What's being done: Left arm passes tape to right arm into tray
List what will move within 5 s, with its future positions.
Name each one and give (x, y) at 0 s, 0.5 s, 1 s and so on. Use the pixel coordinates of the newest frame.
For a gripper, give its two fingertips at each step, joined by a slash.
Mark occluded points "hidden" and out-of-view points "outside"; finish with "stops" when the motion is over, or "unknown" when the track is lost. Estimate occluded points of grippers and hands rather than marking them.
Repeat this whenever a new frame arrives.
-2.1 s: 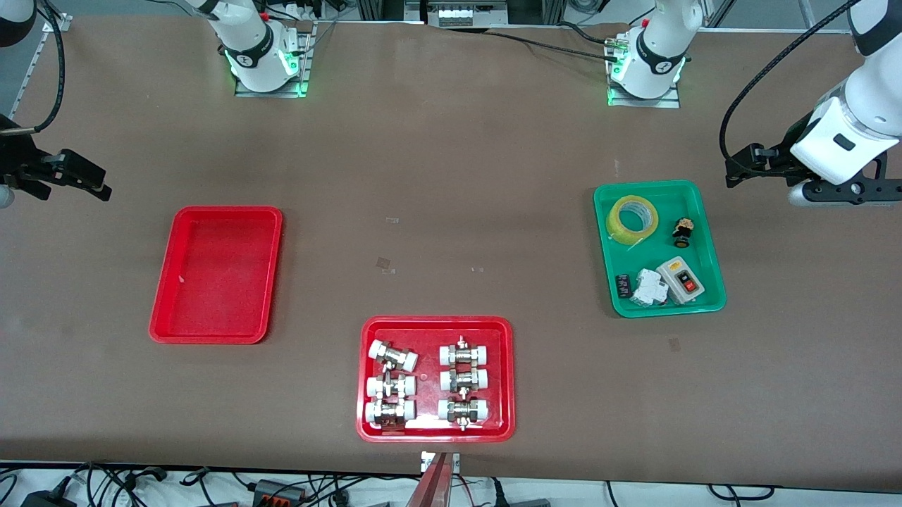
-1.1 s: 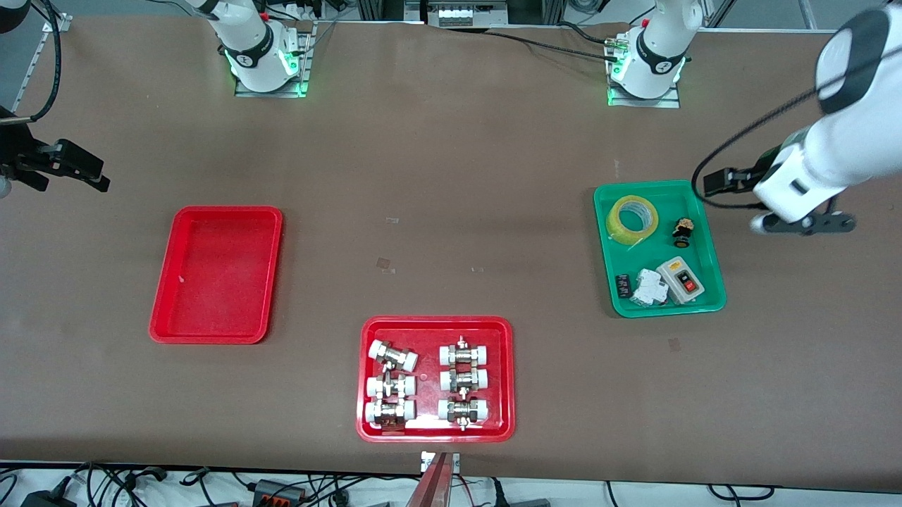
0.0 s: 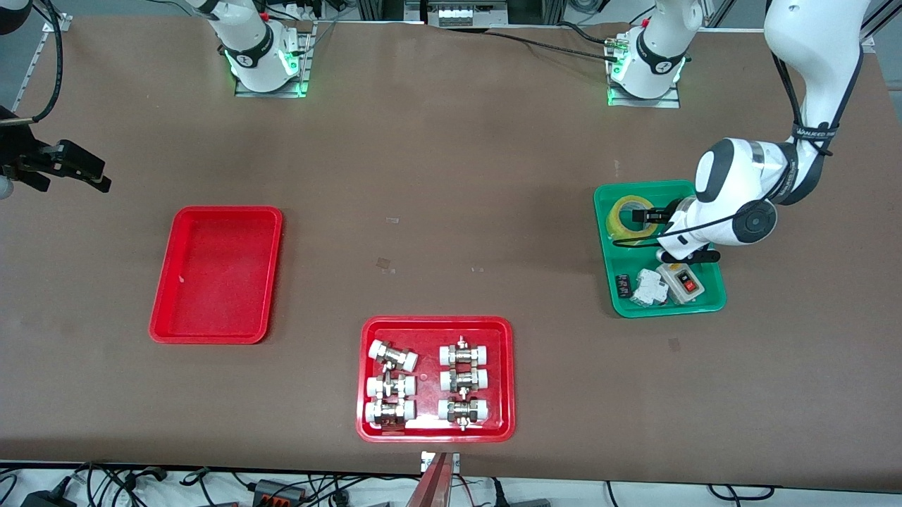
yellow tape roll: (633, 220) (633, 220) (636, 219) (641, 214) (610, 202) (515, 217) (459, 242) (437, 254) (431, 258) stops
robot's left gripper: (637, 215)/(672, 214) (638, 218)/(663, 217) (645, 218)/(653, 218) (661, 212)/(670, 212) (640, 193)/(650, 193) (518, 224)/(528, 225) (471, 245)/(480, 246) (442, 256)/(450, 256) stops
robot's right gripper: (48, 186)/(105, 187) (48, 186)/(105, 187) (49, 186)/(106, 187) (49, 186)/(106, 187) (59, 189)/(113, 190) (121, 206)/(167, 202) (255, 225)/(288, 214) (347, 258)/(374, 238) (369, 279)/(391, 255) (389, 279)/(411, 255) (396, 276)/(417, 253)

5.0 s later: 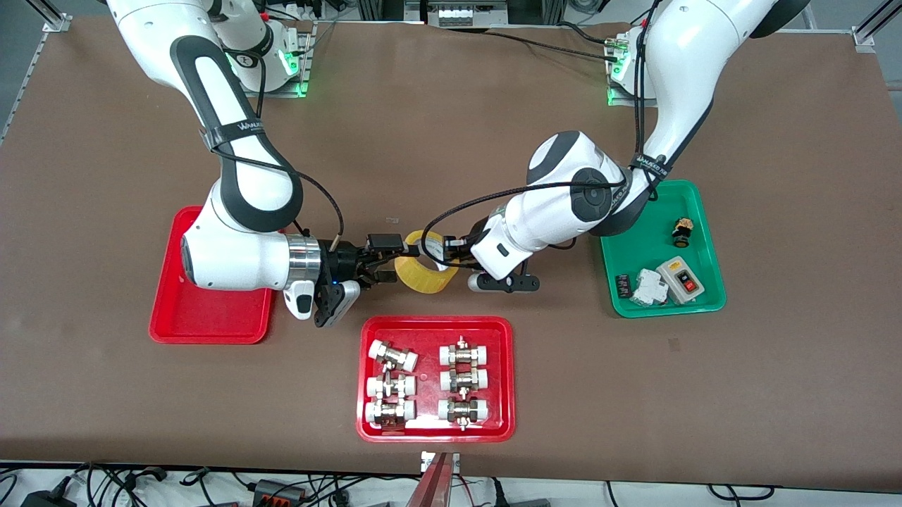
yellow tape roll: (426, 262) (426, 262) (428, 263) (428, 263) (415, 270) (394, 280) (309, 290) (231, 292) (231, 275) (232, 276) (217, 282)
robot's left gripper: (444, 258)/(452, 258) (444, 258)/(453, 259) (445, 259)/(454, 260) (445, 259)/(454, 260) (464, 274)/(494, 273) (551, 240)/(593, 245) (654, 203)/(702, 210) (685, 191)/(733, 197) (751, 199)/(803, 193) (757, 199)/(810, 194) (760, 199)/(814, 194)
robot's right gripper: (396, 277)/(417, 253) (399, 276)/(416, 254) (406, 272)/(417, 257) (406, 272)/(417, 257) (404, 274)/(416, 259) (387, 282)/(399, 268) (262, 309)/(269, 301) (201, 290)/(207, 287) (210, 275)/(214, 273) (212, 278)/(218, 274) (199, 287)/(212, 278)

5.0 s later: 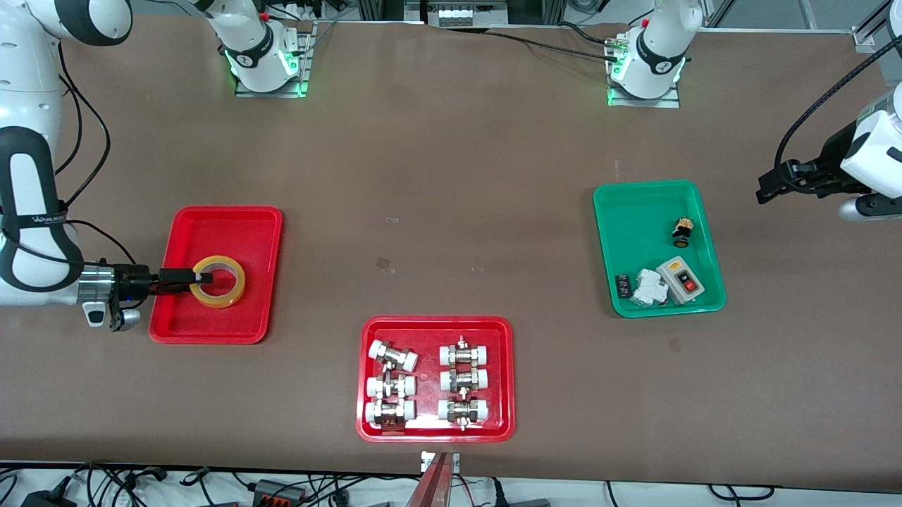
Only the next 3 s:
robot's right gripper: (199, 286)/(211, 278) (183, 300)/(209, 284) (121, 282)/(166, 273) (68, 197)/(121, 199) (33, 215)/(92, 218) (15, 220)/(76, 225) (46, 192)/(103, 195)

